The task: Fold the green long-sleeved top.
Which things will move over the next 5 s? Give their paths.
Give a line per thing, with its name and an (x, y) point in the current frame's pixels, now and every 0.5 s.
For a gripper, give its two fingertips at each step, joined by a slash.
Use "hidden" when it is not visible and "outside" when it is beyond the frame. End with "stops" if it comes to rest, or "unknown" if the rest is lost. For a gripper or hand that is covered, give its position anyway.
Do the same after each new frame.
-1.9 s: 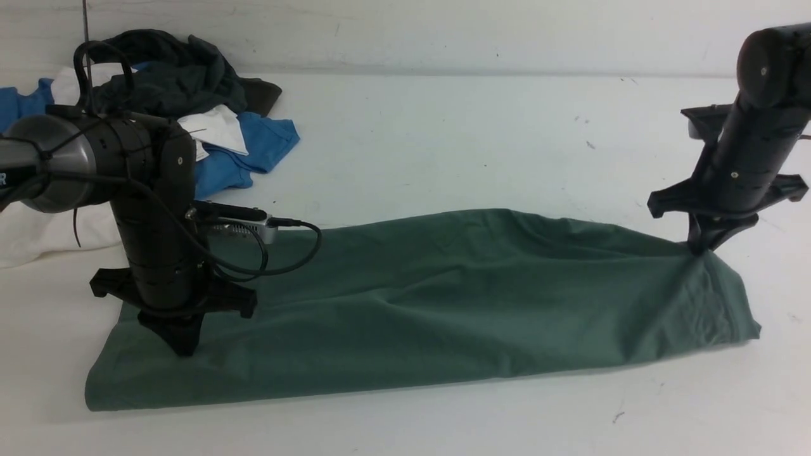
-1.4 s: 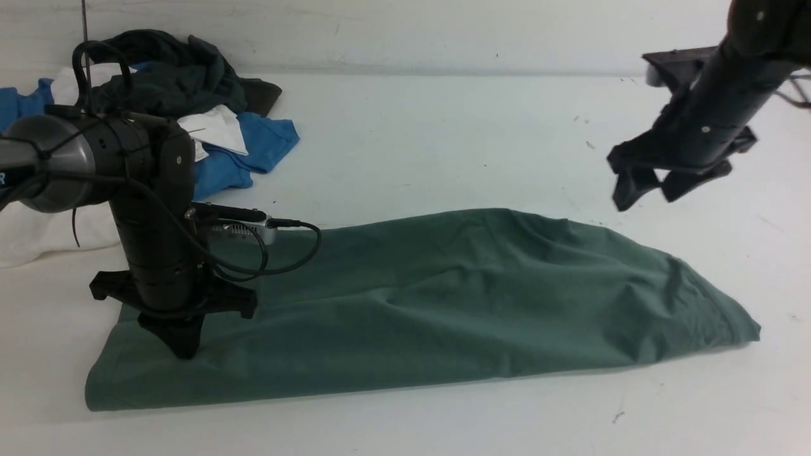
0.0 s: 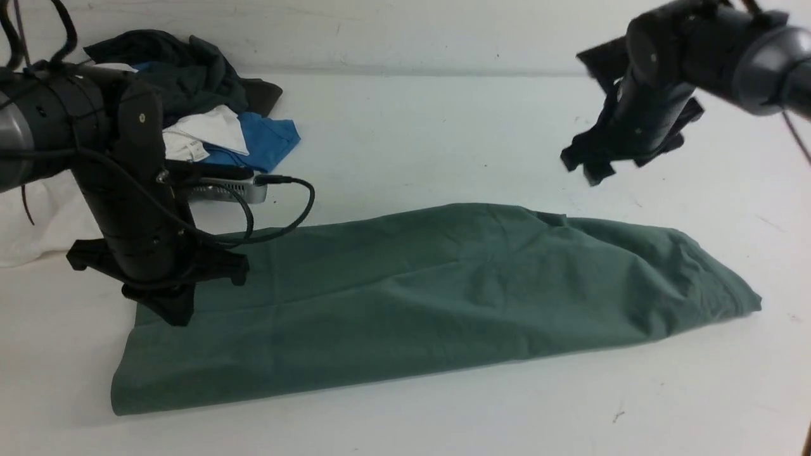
green long-sleeved top: (416, 301) (405, 307) (395, 312) (387, 317) (387, 317) (403, 317) (487, 293) (420, 304) (368, 318) (350, 323) (349, 322)
robot's left gripper: (184, 318)/(184, 318) (233, 330)/(233, 330) (218, 372)/(219, 372) (170, 324)/(170, 324) (126, 308)/(126, 308) (81, 302)/(81, 302) (70, 304)/(70, 304) (90, 308)/(90, 309) (52, 299)/(52, 299) (42, 299)/(42, 299) (27, 297)/(27, 297)
robot's right gripper: (595, 174)/(636, 157) (643, 238)/(644, 238) (730, 336)/(730, 336) (748, 263)/(753, 264) (664, 278)/(718, 280) (684, 291)/(688, 291) (755, 186)/(757, 186) (448, 172)/(450, 172) (243, 266)/(245, 266) (198, 297)/(215, 297) (169, 278)/(231, 274)

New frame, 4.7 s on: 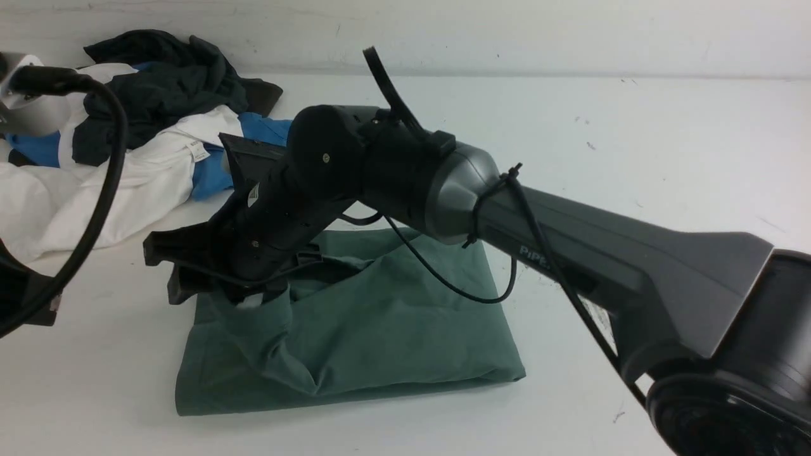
green long-sleeved top: (348, 323) (350, 322) (351, 322) (347, 324) (345, 325) (347, 324) (347, 324) (347, 324) (328, 316) (307, 307) (302, 304)
robot's left gripper: (37, 300)/(37, 300) (19, 296)/(19, 296) (141, 296)/(141, 296) (235, 356)/(235, 356) (223, 404)/(223, 404) (246, 304)/(246, 304) (223, 354)/(265, 361) (238, 363)/(262, 367) (236, 308)/(237, 308) (213, 271)/(214, 271) (223, 253)/(226, 253)
robot's right gripper: (174, 290)/(215, 290) (231, 234)/(285, 219) (447, 171)/(448, 171) (437, 287)/(437, 287) (444, 306)/(444, 306) (447, 305)/(447, 305) (446, 305)/(446, 305) (445, 305)/(445, 305) (445, 305)/(445, 305) (445, 305)/(445, 305) (432, 340)/(432, 340)

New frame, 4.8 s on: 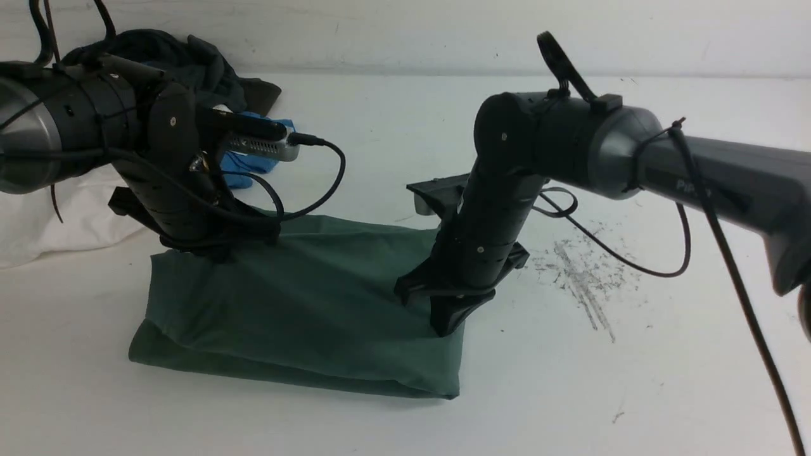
green long-sleeved top: (305, 307) (298, 300) (297, 297) (298, 295) (298, 294) (294, 295) (292, 295) (302, 297) (321, 303) (368, 308) (416, 313)
robot's left gripper: (220, 253)/(223, 254) (218, 242)/(222, 243) (224, 243)/(234, 245) (162, 205)/(200, 218) (195, 245)/(195, 245) (177, 300)/(177, 300) (119, 196)/(119, 196) (98, 235)/(98, 235) (42, 325)/(42, 325) (36, 324)/(36, 324) (36, 330)/(36, 330)
robot's right gripper: (438, 326)/(438, 326) (429, 346)/(429, 346) (425, 346)/(425, 346) (422, 348)/(422, 348) (420, 348)/(420, 348) (422, 328)/(422, 328) (392, 332)/(393, 332) (364, 327)/(364, 327) (413, 350)/(413, 350) (557, 312)/(557, 312) (551, 275)/(551, 275)

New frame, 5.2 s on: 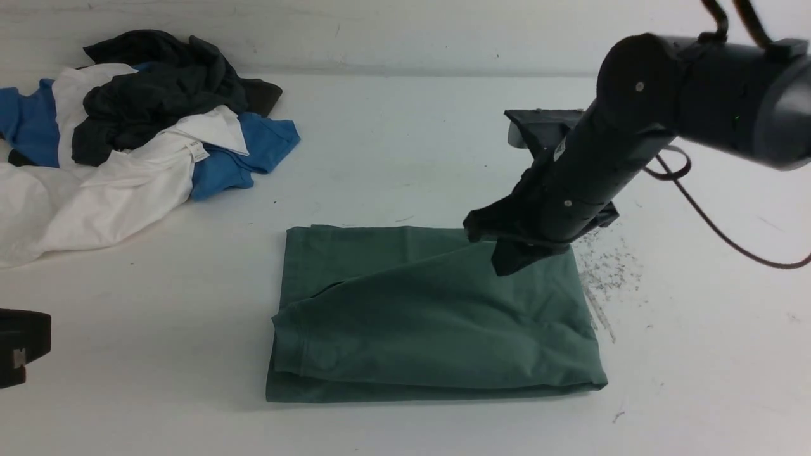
robot's left gripper: (37, 333)/(37, 333) (38, 411)/(38, 411) (18, 419)/(18, 419) (22, 343)/(22, 343) (15, 284)/(15, 284) (16, 287)/(16, 287) (2, 289)/(2, 289) (14, 385)/(14, 385) outside stops
robot's right gripper: (502, 265)/(502, 265) (483, 286)/(483, 286) (644, 71)/(644, 71) outside outside outside outside outside outside outside outside

